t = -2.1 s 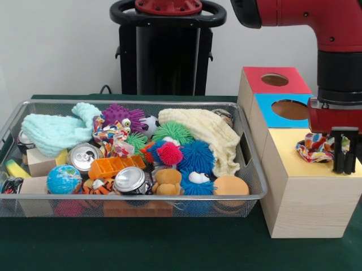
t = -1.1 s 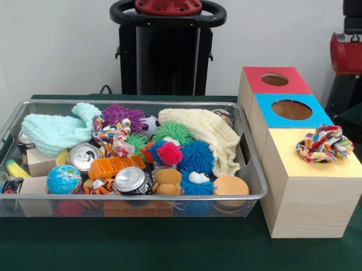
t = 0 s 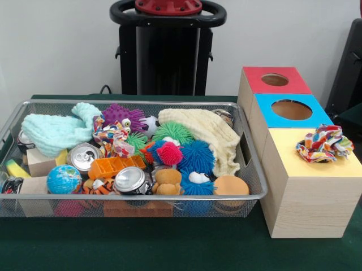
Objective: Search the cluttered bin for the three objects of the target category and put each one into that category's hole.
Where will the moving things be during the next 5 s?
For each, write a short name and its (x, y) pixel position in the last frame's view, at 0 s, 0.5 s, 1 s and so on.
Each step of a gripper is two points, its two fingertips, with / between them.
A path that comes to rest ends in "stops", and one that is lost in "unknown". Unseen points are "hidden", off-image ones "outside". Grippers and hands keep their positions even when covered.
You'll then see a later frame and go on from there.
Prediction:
multicolored fabric scrunchie: (324, 144) (324, 144) (324, 144) (324, 144) (324, 144) (324, 144) (324, 144) (324, 144) (325, 147) (326, 159) (338, 172)
gripper: outside outside outside (361, 66)/(361, 66) (353, 86)/(353, 86) (346, 104)/(346, 104) (342, 112)/(342, 112) (338, 124)/(338, 124) (324, 155)/(324, 155) (326, 173)/(326, 173) (311, 199)/(311, 199)

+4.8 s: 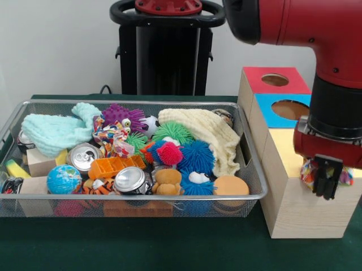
multicolored fabric scrunchie: (327, 172) (355, 172) (347, 250) stops
gripper: (321, 191)/(321, 191) (315, 185)/(315, 185) outside outside (312, 113)/(312, 113) (318, 124)/(318, 124) outside outside outside outside outside

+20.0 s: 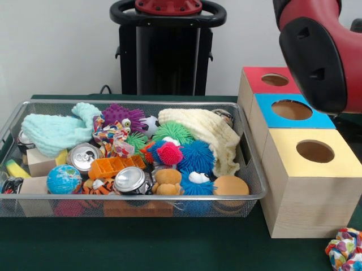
gripper: outside outside outside outside outside outside/(345, 236) (304, 263)/(271, 253) outside/(276, 267) outside/(335, 258) outside outside

